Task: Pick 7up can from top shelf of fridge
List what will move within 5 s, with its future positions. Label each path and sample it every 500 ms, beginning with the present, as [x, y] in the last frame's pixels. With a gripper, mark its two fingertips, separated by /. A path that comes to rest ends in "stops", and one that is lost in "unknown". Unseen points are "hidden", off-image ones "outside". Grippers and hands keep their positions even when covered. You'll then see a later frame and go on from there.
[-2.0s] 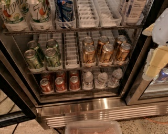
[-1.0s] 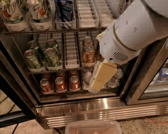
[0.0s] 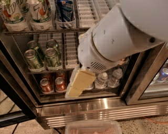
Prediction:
robot gripper with yellow fingers: [69, 97]/[79, 37] [68, 98]/[79, 37] [68, 98]/[78, 37] [68, 98]/[79, 37] [68, 98]/[79, 37] [51, 87]/[71, 33] [42, 76]/[69, 27] [35, 67]/[68, 22] [24, 66]/[63, 21] [13, 65]/[58, 21] [6, 58]/[53, 15]

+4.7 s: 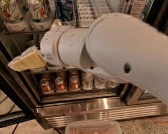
robot gripper with yellow fingers: [9, 65]/[56, 21] [5, 55]/[52, 12] [0, 44]/[48, 4] [0, 42]/[47, 3] [0, 36]/[44, 3] [0, 31]/[49, 1] [6, 29]/[53, 2] [16, 27]/[52, 6] [17, 29]/[54, 7] [14, 27]/[50, 7] [11, 24]/[45, 8]

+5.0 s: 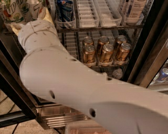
robot gripper with yellow fingers: [11, 24]/[45, 8] [14, 23]/[47, 8] [16, 20]/[48, 8] [21, 17]/[49, 8] [24, 15]/[51, 6] [23, 9]/[50, 2] [23, 7]/[49, 1] [23, 7]/[49, 1] [24, 8]/[48, 1] [23, 8]/[47, 1] [23, 8]/[47, 0]

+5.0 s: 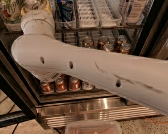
white 7up can: [36, 11] [35, 5] [34, 1] [37, 2] [40, 4] [45, 16] [55, 48] [50, 59] [47, 62] [52, 68] [66, 76]
robot gripper with yellow fingers: [23, 8]/[47, 0] [21, 4]/[46, 0] [19, 0]/[45, 0] [24, 5]/[48, 0] [29, 9]/[50, 0] [36, 23]/[54, 9] [46, 54]/[61, 37] [42, 65]/[56, 48] [39, 69]/[54, 51] [44, 74]/[59, 57] [57, 82]/[72, 66]

